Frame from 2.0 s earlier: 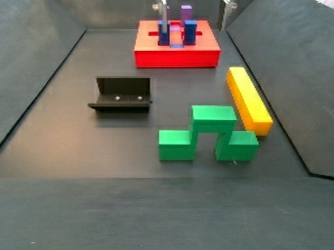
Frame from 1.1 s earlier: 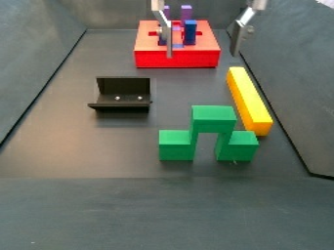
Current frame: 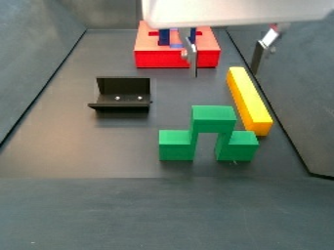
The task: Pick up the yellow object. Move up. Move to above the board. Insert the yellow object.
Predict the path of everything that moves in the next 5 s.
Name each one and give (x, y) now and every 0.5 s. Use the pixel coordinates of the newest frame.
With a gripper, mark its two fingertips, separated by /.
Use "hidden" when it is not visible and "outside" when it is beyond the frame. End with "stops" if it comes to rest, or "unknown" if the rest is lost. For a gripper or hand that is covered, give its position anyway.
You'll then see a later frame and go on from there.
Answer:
gripper: (193, 73)/(250, 70) (199, 65)/(245, 61) (216, 71)/(254, 68) (230, 74)/(268, 73) (227, 78)/(266, 76) (225, 89)/(263, 87) (223, 93)/(260, 92) (227, 97)/(263, 95) (225, 102)/(261, 101) (234, 101)/(250, 101) (233, 97)/(249, 96)

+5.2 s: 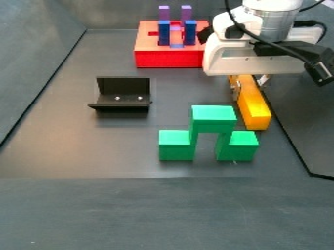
yellow rectangular bar: (248, 94) (247, 92) (251, 79) (278, 33) hidden hidden hidden hidden hidden hidden hidden
gripper: (235, 97)/(251, 96) (236, 97)/(252, 97) (238, 82)/(255, 82) (256, 28)/(277, 28) outside outside outside outside outside outside outside

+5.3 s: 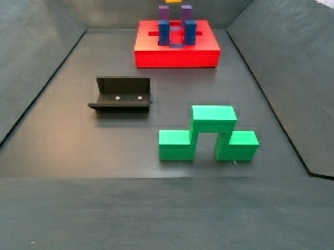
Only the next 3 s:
yellow rectangular bar: (173, 1) (177, 4) (178, 10) (176, 16) (176, 23) (175, 29) (175, 30)
gripper: outside (168, 3)/(181, 2) (170, 11)/(183, 11) (169, 19)/(181, 18) (169, 27)/(181, 26) (168, 32)/(180, 31) (169, 34)/(180, 32)

